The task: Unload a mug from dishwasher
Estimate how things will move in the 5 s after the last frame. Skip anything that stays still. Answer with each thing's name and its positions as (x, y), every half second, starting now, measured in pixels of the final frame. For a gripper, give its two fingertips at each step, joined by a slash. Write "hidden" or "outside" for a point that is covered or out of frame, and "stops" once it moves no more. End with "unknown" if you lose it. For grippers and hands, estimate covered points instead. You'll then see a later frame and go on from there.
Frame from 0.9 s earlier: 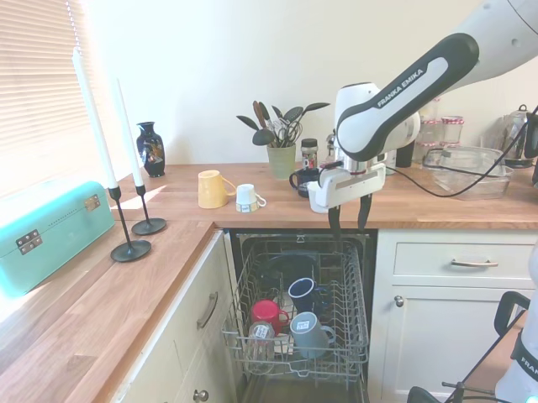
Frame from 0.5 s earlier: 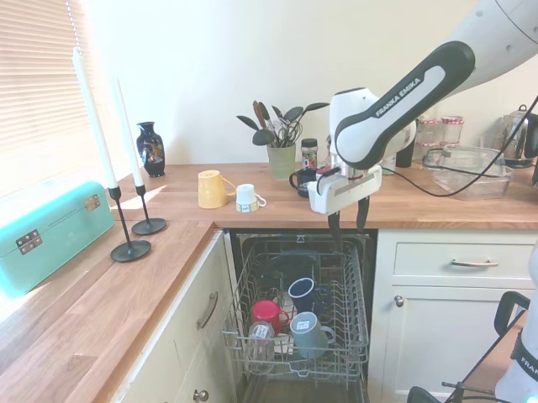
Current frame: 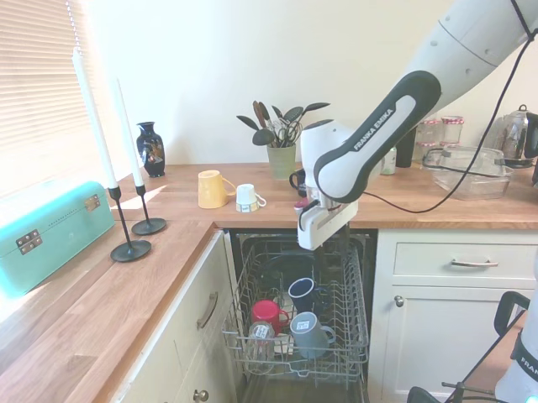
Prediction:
robot gripper: (323, 275)/(344, 257) (313, 310)/(329, 291) (320, 332)/(330, 310) (320, 343)/(328, 321) (315, 350)/(324, 327) (314, 349)/(323, 327) (304, 349)/(314, 327) (303, 353)/(315, 330) (304, 354)/(316, 332) (307, 352)/(317, 332) (311, 343)/(316, 331)

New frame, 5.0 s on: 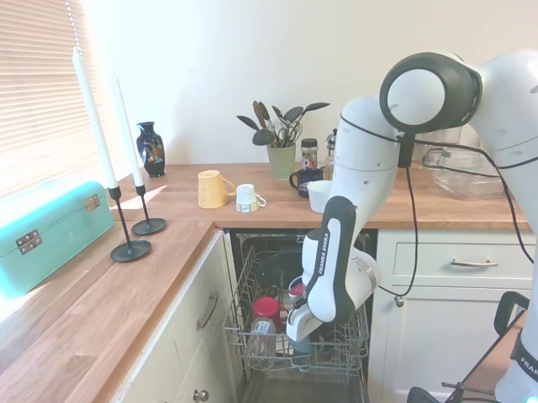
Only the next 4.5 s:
light blue mug: (304, 332) (303, 324) (301, 301) (296, 264) (291, 223) (289, 213) (288, 202) stops
robot gripper: (310, 343)/(316, 332) (315, 339)/(319, 326) (314, 317)/(318, 306) (308, 280)/(313, 269) (303, 238)/(308, 228) (300, 226)/(306, 217) (297, 214)/(304, 206) (296, 211)/(303, 204) stops

